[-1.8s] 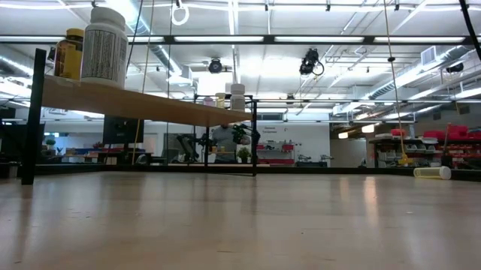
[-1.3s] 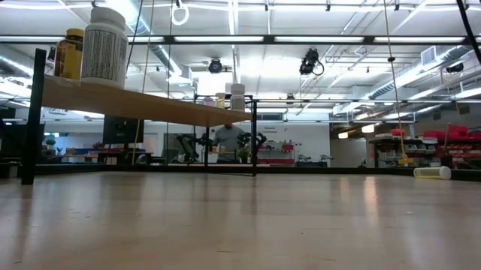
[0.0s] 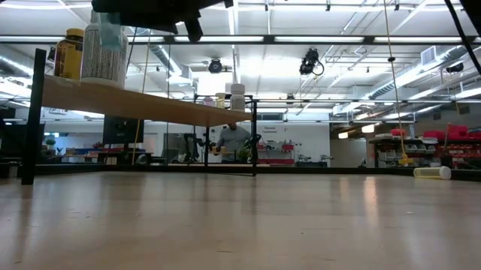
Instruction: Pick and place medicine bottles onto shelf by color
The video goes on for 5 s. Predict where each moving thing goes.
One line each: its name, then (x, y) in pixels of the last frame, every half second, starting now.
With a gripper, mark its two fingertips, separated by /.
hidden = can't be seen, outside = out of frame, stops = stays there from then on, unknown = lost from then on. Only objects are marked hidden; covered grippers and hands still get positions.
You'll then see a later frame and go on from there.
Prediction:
translucent teal pill bottle: (110, 25) (142, 28) (171, 32) (191, 36) (180, 45) (171, 65) (161, 68) (157, 72) (158, 73) (157, 66) (155, 71)
robot's right gripper: (98, 9)/(111, 20) (119, 28)/(129, 39) (194, 34)/(200, 43) (182, 27)/(189, 36) (171, 47)/(177, 55) (166, 54)/(172, 60) (152, 62)/(158, 67) (151, 63)/(157, 69) (153, 64)/(159, 69) (152, 60)/(159, 65) (153, 58)/(159, 63)

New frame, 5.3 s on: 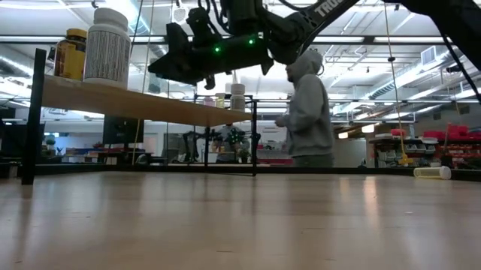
robot's right gripper: (149, 68)/(156, 73) (147, 69)/(154, 74) (146, 73)/(153, 78) (146, 73)/(153, 78) (146, 74)/(154, 80) (144, 72)/(154, 79) (146, 53)/(158, 63) (171, 66)/(181, 76) (260, 108)/(265, 117) (364, 109)/(366, 112) outside

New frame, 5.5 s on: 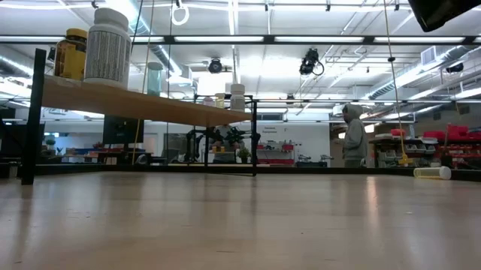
translucent orange pill bottle: hidden hidden hidden hidden hidden hidden hidden hidden (399, 133) (228, 59) (193, 53)
robot's right gripper: outside outside outside outside outside outside outside outside (351, 124)/(355, 131) (201, 44)/(218, 55) (180, 40)/(194, 52)

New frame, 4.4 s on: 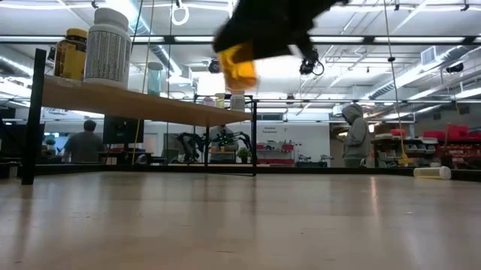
translucent orange pill bottle: (236, 62) (195, 48) (189, 73) (192, 76) (195, 76) (192, 62) (179, 82) (178, 85) (177, 89) stops
small white medicine bottle: (238, 98) (238, 98) (238, 98) (238, 98) (238, 98) (238, 98) (234, 97) (221, 98) (208, 99) (199, 98) (199, 97)
robot's right gripper: (217, 53)/(232, 64) (179, 35)/(194, 48) (175, 62)/(189, 71) (180, 65)/(193, 73) (185, 65)/(197, 73) (182, 54)/(194, 62) (170, 74)/(183, 80) (161, 86)/(175, 90) (166, 82)/(179, 87) (170, 87)/(183, 92) (165, 87)/(179, 93)

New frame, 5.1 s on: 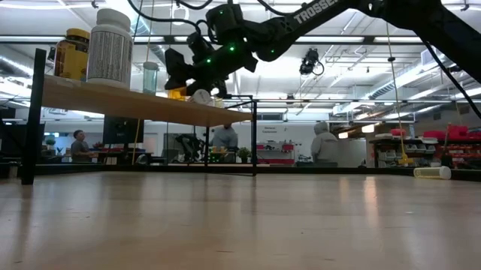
small white medicine bottle: (199, 97) (206, 99) (215, 100) (222, 101) (225, 102) (227, 103) (227, 103) (228, 88) hidden hidden hidden
robot's right gripper: (165, 87)/(180, 94) (164, 87)/(179, 94) (173, 76)/(190, 80) (216, 87)/(231, 89) (215, 92)/(230, 97) (218, 108)/(232, 108) (220, 108)/(230, 108) (225, 91)/(233, 92) outside outside outside

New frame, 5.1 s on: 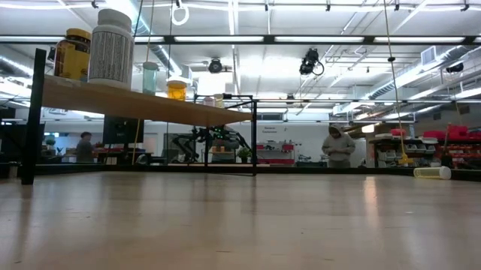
robot's right gripper: outside outside outside outside outside outside outside outside outside outside (208, 53)/(218, 61)

